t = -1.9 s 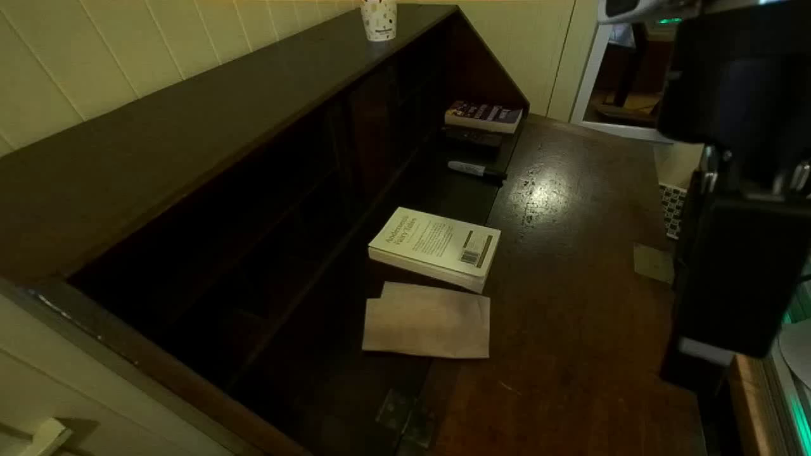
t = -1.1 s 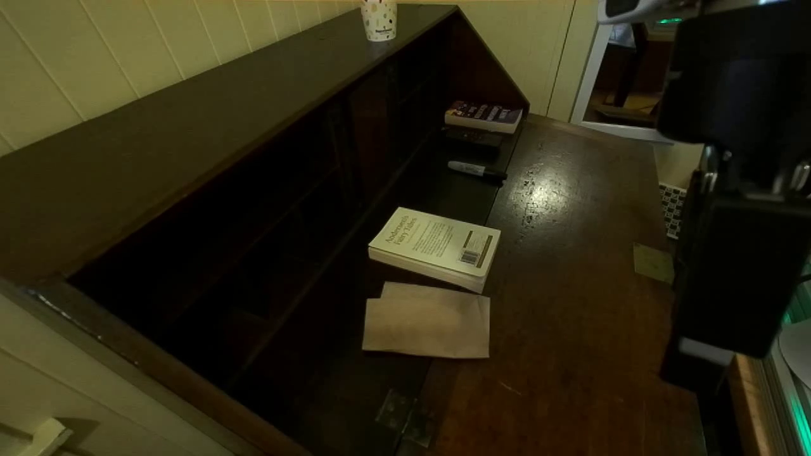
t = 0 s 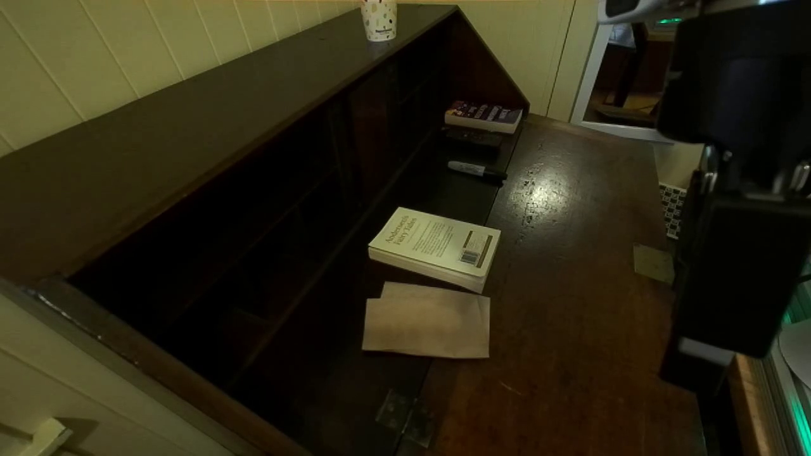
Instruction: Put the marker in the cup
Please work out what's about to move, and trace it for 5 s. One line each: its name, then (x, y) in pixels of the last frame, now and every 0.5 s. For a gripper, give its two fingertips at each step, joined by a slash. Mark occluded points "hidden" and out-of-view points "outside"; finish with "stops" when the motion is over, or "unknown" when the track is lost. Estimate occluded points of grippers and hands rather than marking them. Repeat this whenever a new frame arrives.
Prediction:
gripper: (686, 295)/(680, 380) (683, 288)/(674, 366) (706, 264)/(690, 326) (736, 248)/(717, 300) (736, 247)/(716, 298) (747, 234)/(712, 268) (772, 203)/(738, 231) (771, 204)/(739, 234) (719, 157)/(704, 192) (662, 111)/(643, 133) (651, 102)/(624, 116)

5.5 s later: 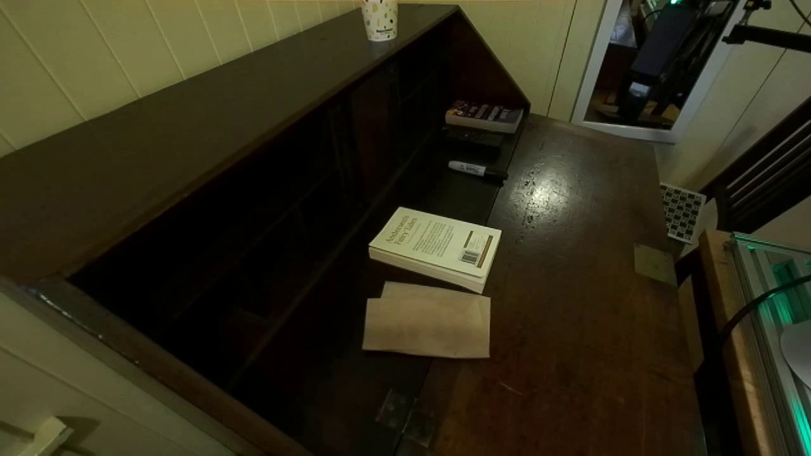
gripper: (650, 103)/(624, 117) (633, 108)/(610, 118) (599, 104)/(578, 115) (571, 109)/(550, 122) (549, 110)/(526, 125) (543, 108)/(519, 122) (536, 112)/(510, 125) (512, 118)/(486, 132) (486, 124)/(461, 140) (472, 136)/(448, 152) (471, 145)/(447, 161)

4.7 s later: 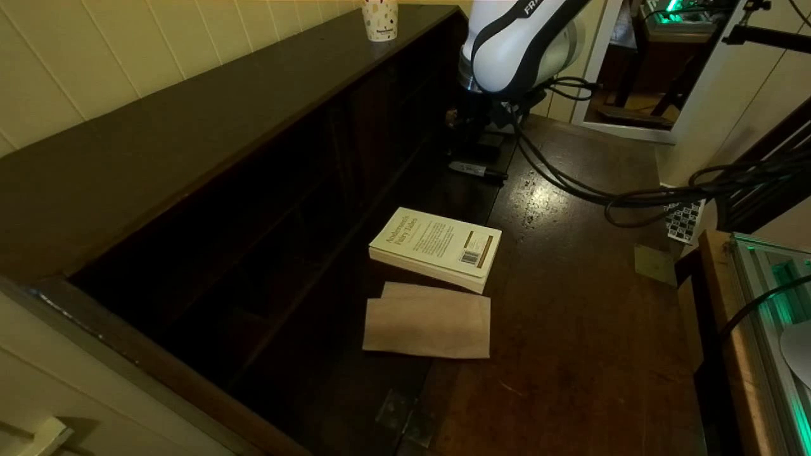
grey marker with black cap: (476, 170) (476, 170) (476, 170) (476, 171) (475, 165) (482, 112) (484, 63) (477, 28) (473, 12) (471, 5) hidden
gripper: (471, 141)/(447, 157) (469, 148)/(446, 164) (465, 157)/(449, 168) (460, 161)/(455, 164) (459, 153)/(455, 157) (465, 103)/(460, 106) (468, 50)/(463, 53) (460, 4)/(454, 8) outside/(454, 0) outside outside

